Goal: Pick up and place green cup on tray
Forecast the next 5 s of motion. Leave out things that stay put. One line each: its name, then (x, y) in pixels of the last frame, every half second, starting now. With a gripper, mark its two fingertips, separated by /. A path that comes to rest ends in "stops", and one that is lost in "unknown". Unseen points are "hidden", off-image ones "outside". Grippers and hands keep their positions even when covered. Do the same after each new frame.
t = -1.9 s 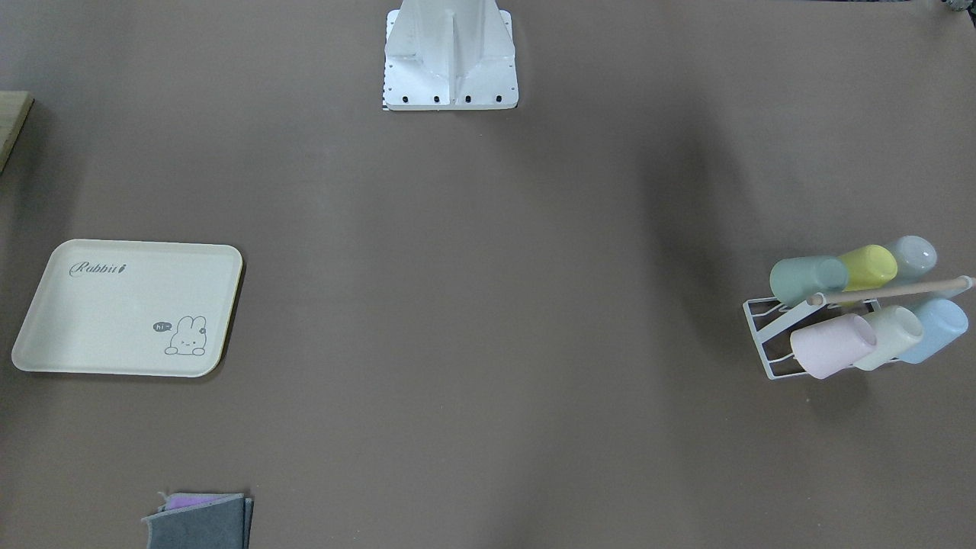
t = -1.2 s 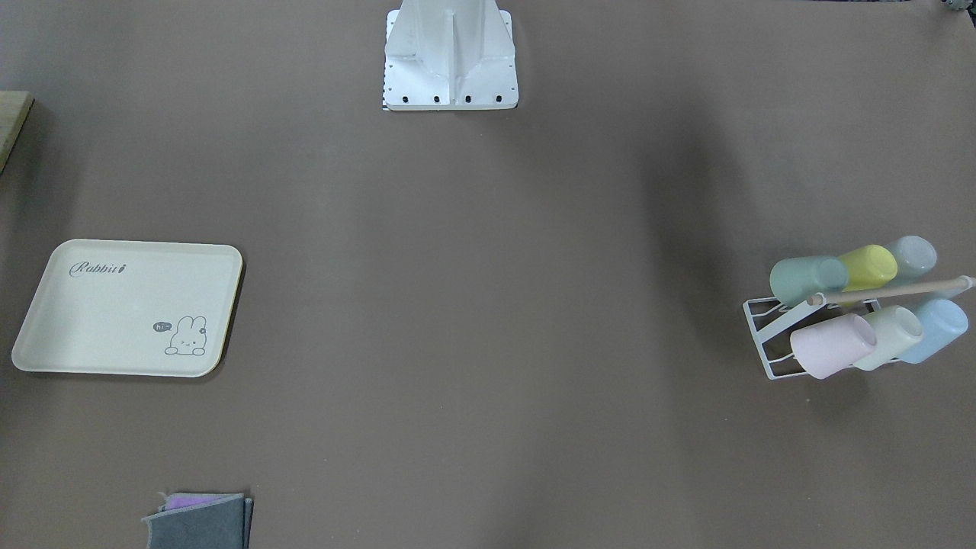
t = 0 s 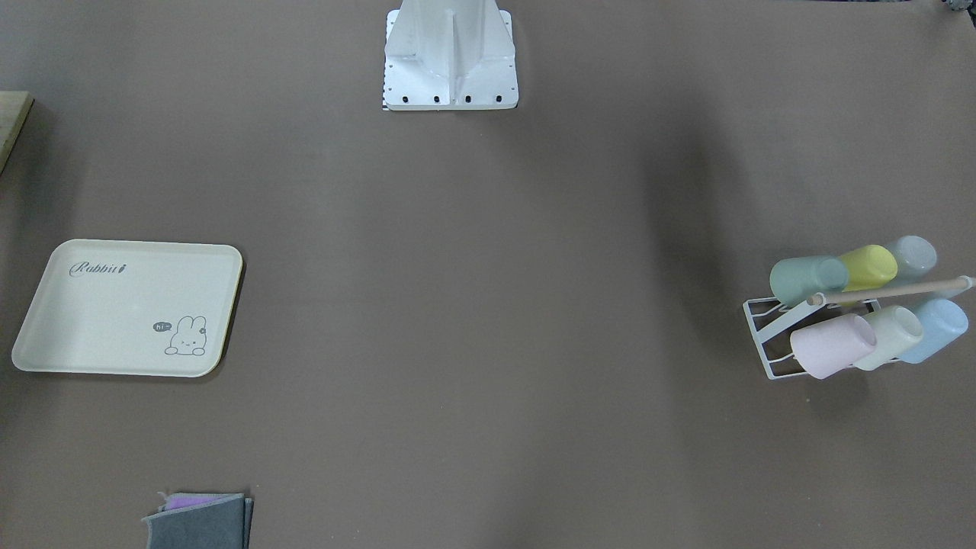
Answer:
robot's left gripper: outside outside outside outside outside outside outside/(952, 232) outside/(923, 225) (972, 230)/(896, 208) (953, 225)/(887, 201) (947, 240)/(905, 210)
robot's right gripper: outside outside outside outside outside outside outside outside outside (24, 344)/outside (46, 325)/outside

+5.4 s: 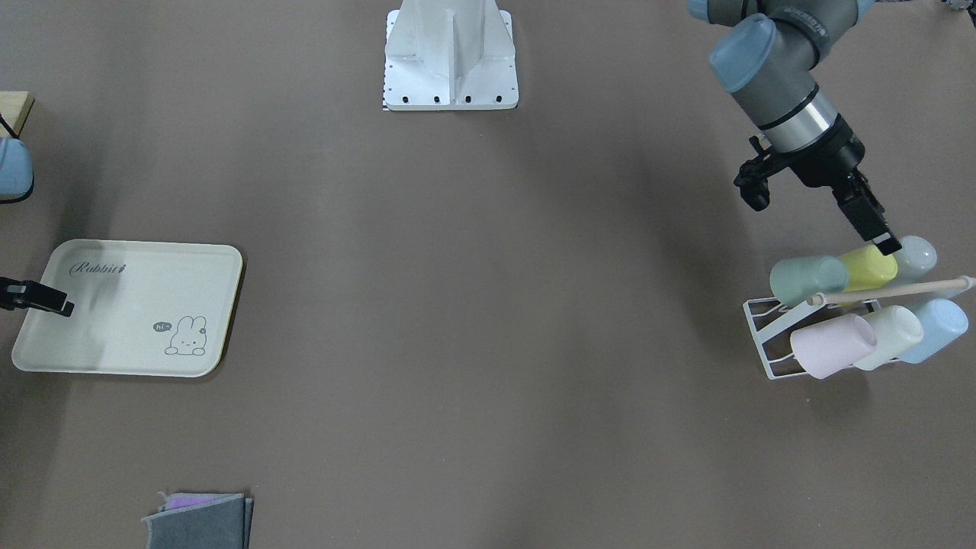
white rabbit tray: (130, 307) (130, 307) (130, 307) (130, 307) (125, 312) (126, 314) (180, 304) (274, 288) (390, 268) (443, 262) (468, 261)
robot's left gripper: (892, 250)/(878, 216) (814, 252)/(828, 218) (796, 255)/(819, 222) (799, 266)/(825, 232) (778, 281)/(812, 249) (770, 289)/(807, 258) (776, 292)/(813, 261) (777, 296)/(815, 267) (780, 297)/(818, 268) (786, 297)/(820, 272) (789, 297)/(820, 274)
robot's right gripper: (69, 310)/(18, 305) (69, 292)/(21, 288) (62, 289)/(27, 285) (60, 289)/(29, 286) (54, 288)/(38, 286) (47, 285)/(45, 285) (70, 283)/(68, 283) (180, 278)/(178, 278) (302, 263)/(300, 264) (357, 255)/(355, 255) (378, 251)/(375, 251)

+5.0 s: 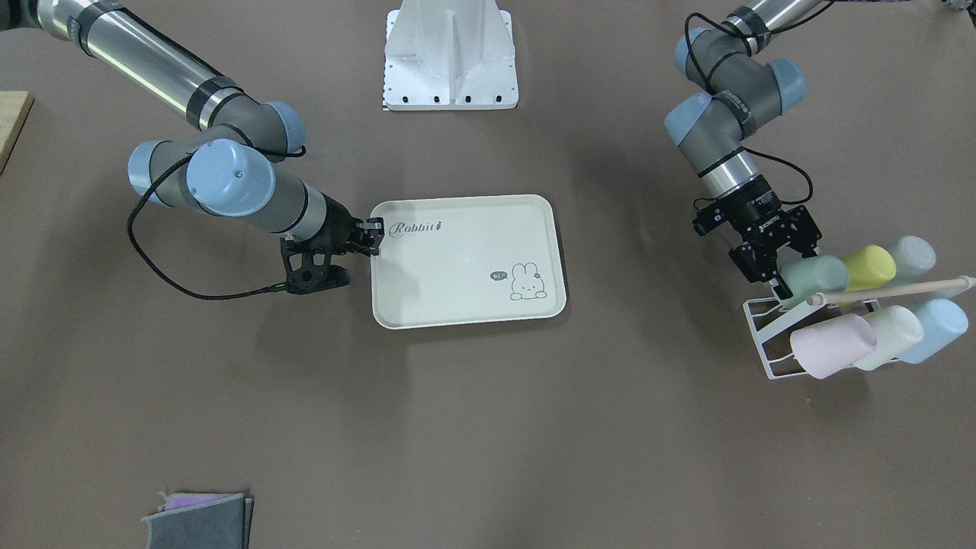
green cup: (813, 279) (817, 276) (826, 270) (836, 263) (843, 257) (832, 248) (818, 240) (798, 234) (763, 237) (710, 237) (645, 231)
robot's left gripper: (789, 297)/(820, 274) (793, 296)/(823, 274) (798, 293)/(829, 271) (807, 286)/(839, 264) (824, 270)/(856, 249) (821, 255)/(854, 238) (794, 255)/(827, 241) (774, 245)/(804, 236) (740, 243)/(760, 246) (690, 234)/(700, 245) (630, 230)/(625, 241)
robot's right gripper: (377, 251)/(375, 251) (383, 248)/(381, 249) (386, 248)/(377, 251) (343, 274)/(295, 279) (193, 313)/(137, 313) outside outside outside stops

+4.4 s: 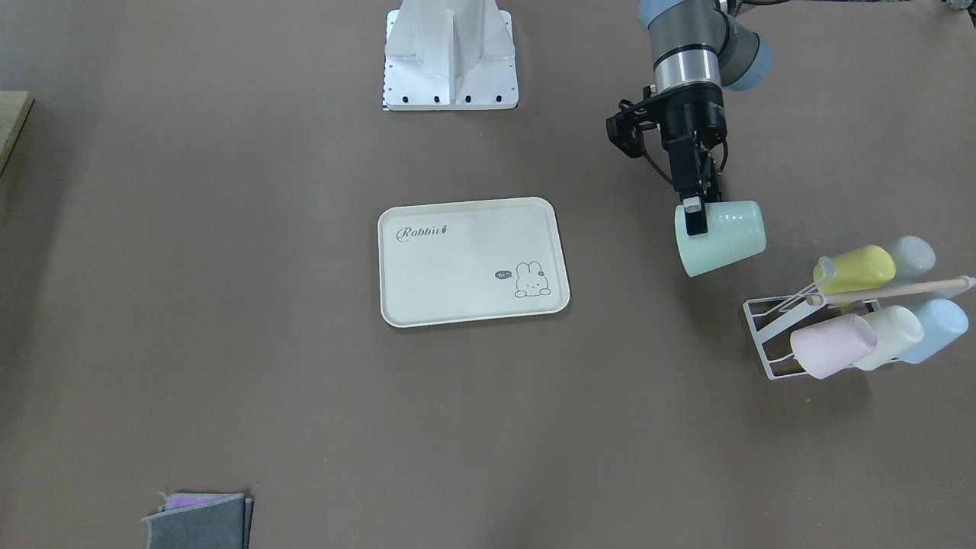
green cup: (720, 238) (655, 232) (587, 221) (519, 209) (479, 207) (481, 221) (482, 231) (482, 235) (482, 238) stops
robot's left gripper: (699, 236)/(712, 246) (643, 229)/(640, 241) (552, 239)/(543, 243) (495, 217)/(478, 203) (483, 221)/(460, 193) (485, 238)/(462, 208) (493, 249)/(471, 219) (490, 250)/(471, 219) (488, 252)/(469, 222) (496, 259)/(471, 219) (502, 263)/(474, 220)

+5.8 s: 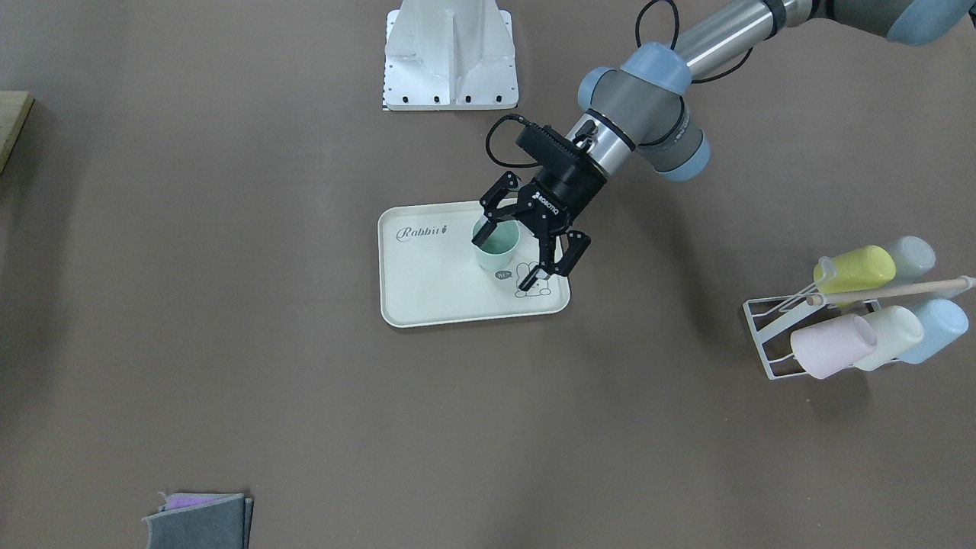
robot's left gripper: (520, 287)/(479, 246) (629, 356)/(578, 323) (765, 390)/(701, 371) (827, 397)/(753, 379) (916, 365)/(826, 342) outside/(936, 251) outside outside outside stops

